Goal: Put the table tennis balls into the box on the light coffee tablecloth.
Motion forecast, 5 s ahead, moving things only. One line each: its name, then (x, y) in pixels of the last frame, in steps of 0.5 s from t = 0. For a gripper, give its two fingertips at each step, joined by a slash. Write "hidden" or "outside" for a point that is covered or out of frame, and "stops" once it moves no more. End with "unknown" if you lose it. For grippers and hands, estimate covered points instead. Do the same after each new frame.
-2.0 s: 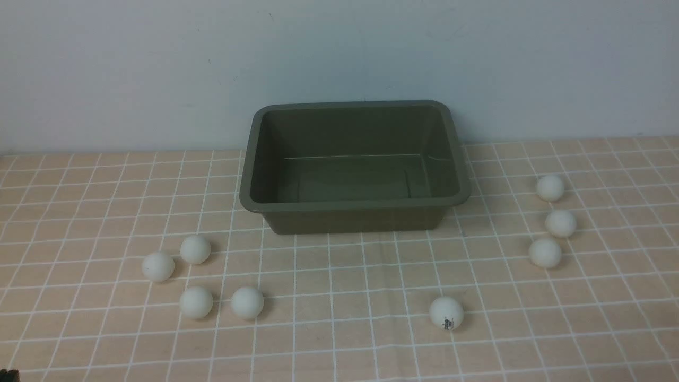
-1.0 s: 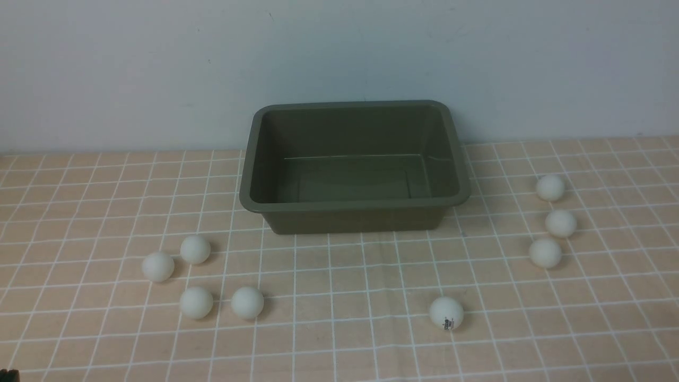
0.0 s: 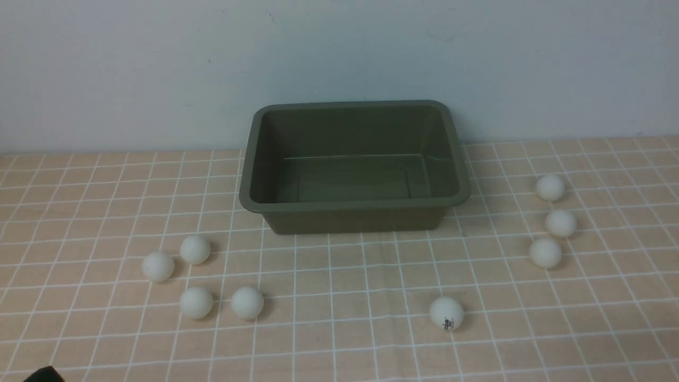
robot's left gripper: (48, 380)/(48, 380) (87, 373)/(87, 373) (29, 334)/(29, 334) (7, 324)/(7, 324) outside (158, 301)/(158, 301) outside (15, 312)/(15, 312) (22, 311)/(22, 311) stops
robot's right gripper: outside outside outside outside outside (602, 283)/(602, 283) (653, 260)/(653, 260) (643, 155)/(651, 155) (597, 179)/(655, 176) (548, 138)/(597, 137) (536, 161)/(578, 159)

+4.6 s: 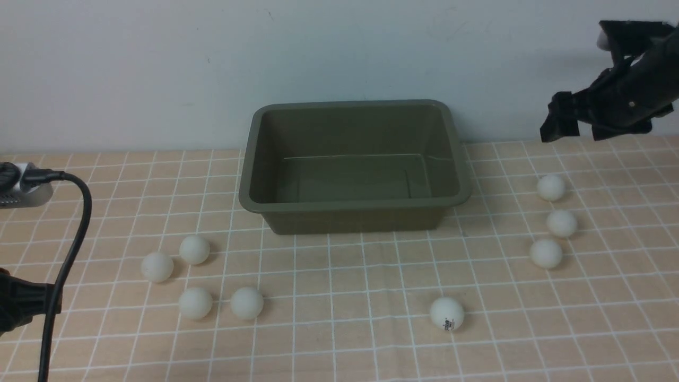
white table tennis ball: (551, 188) (551, 188) (551, 188) (541, 163) (516, 102) (406, 146) (375, 173) (364, 195) (345, 197) (325, 194) (317, 195)
robot's right gripper: (545, 136)/(591, 135) (535, 166)/(576, 164) (531, 184)/(569, 183) (532, 189)/(556, 189) (499, 103)/(520, 109) (371, 135)/(390, 137) (373, 181)/(396, 173) (376, 136)/(407, 125) (550, 94)/(594, 87) (545, 200)/(584, 197) (540, 217)/(578, 214)

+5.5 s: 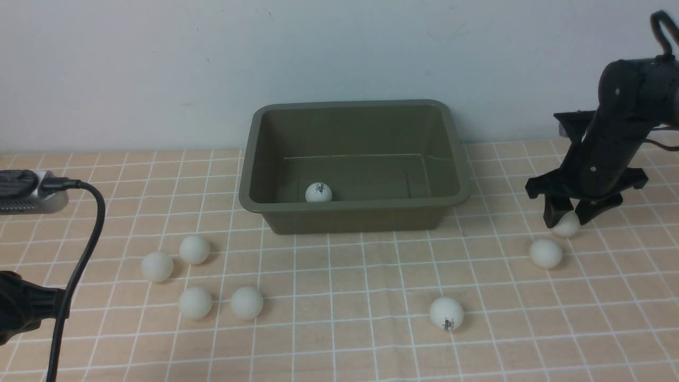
white table tennis ball: (565, 223) (492, 129) (392, 157) (386, 167) (380, 176) (370, 168) (363, 169) (359, 175) (360, 178) stops
white table tennis ball: (545, 253) (545, 253) (545, 253) (545, 253) (545, 253) (545, 253) (546, 251) (548, 248) (521, 203) (455, 160) (394, 210)
robot's right gripper: (552, 223)/(578, 220) (482, 128)/(504, 133) (380, 156)/(402, 152) (380, 161)/(409, 155) (482, 64)/(519, 59) (534, 215)/(571, 210) (528, 234)/(564, 227) (528, 258)/(562, 250) (524, 211)/(551, 207) (419, 152)/(443, 149) (392, 170)/(421, 162)

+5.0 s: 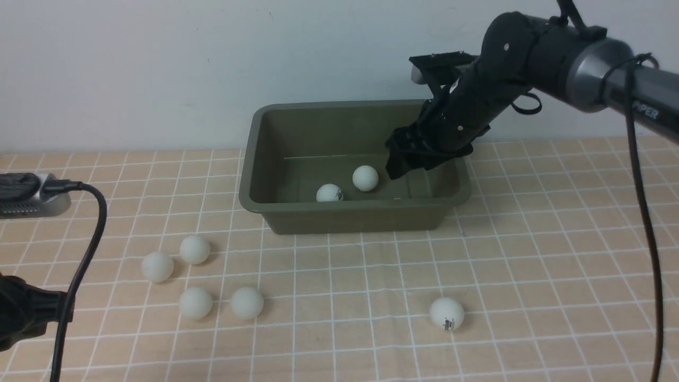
white table tennis ball: (397, 210) (361, 208) (347, 208) (334, 209) stops
white table tennis ball with logo: (447, 313) (447, 313) (447, 313) (447, 313) (445, 313) (442, 313) (436, 299) (407, 193) (407, 167) (395, 197) (380, 186)
robot's left gripper: (37, 323)/(37, 323) (37, 323)/(37, 323) (37, 325)/(37, 325) (36, 330)/(36, 330) (36, 331)/(36, 331) (36, 331)/(36, 331) (36, 331)/(36, 331) (36, 331)/(36, 331) (36, 330)/(36, 330) (37, 321)/(37, 321) (125, 253)/(125, 253)
robot's right gripper: (392, 171)/(422, 164) (408, 108)/(443, 101) (451, 203)/(491, 193) (436, 295)/(469, 269) (433, 303)/(464, 277) (433, 318)/(458, 297) (419, 310)/(442, 293) (356, 165)/(380, 149) (396, 168)/(419, 158) (393, 162)/(421, 148) outside

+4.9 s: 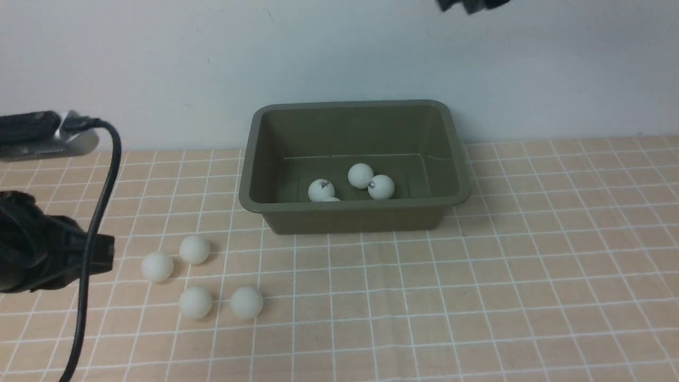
white table tennis ball with logo: (381, 187) (379, 179) (378, 173) (377, 170) stops
white table tennis ball: (158, 266) (158, 266) (158, 266) (158, 266) (158, 266) (157, 267) (156, 267) (152, 267) (127, 214) (275, 157) (284, 197)
robot's left gripper: (106, 260)/(107, 260) (128, 268)/(130, 268) (100, 207)/(127, 208) (119, 248)/(167, 248) (120, 239)/(165, 244) (124, 247)/(168, 253) (127, 262)/(170, 267) (137, 267)/(166, 270) (114, 217)/(144, 223) (287, 146)/(313, 152) (300, 162)/(326, 170)

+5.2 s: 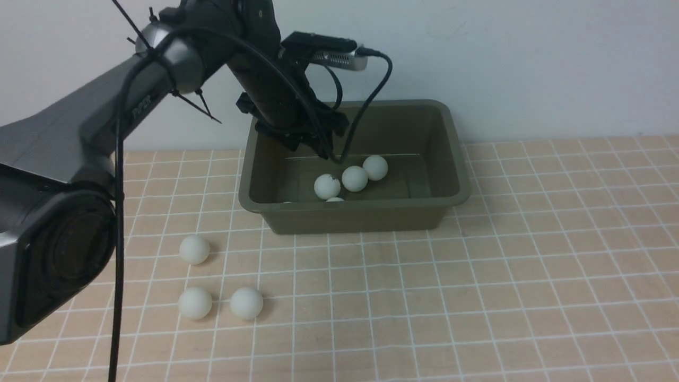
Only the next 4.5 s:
white table tennis ball: (287, 213) hidden hidden hidden hidden hidden hidden hidden hidden (317, 212)
white table tennis ball: (195, 249) (195, 249) (195, 249) (195, 249) (187, 242) (174, 231) (197, 212) (272, 182) (296, 187) (300, 174)
robot's left gripper: (298, 144)/(326, 152) (210, 78)/(244, 87) (166, 198)/(201, 206) (172, 219)/(203, 230) (177, 235)/(207, 246) (183, 243)/(209, 252) (165, 163)/(192, 174) (280, 158)/(306, 166) (285, 171)/(310, 179) (273, 153)/(307, 164)

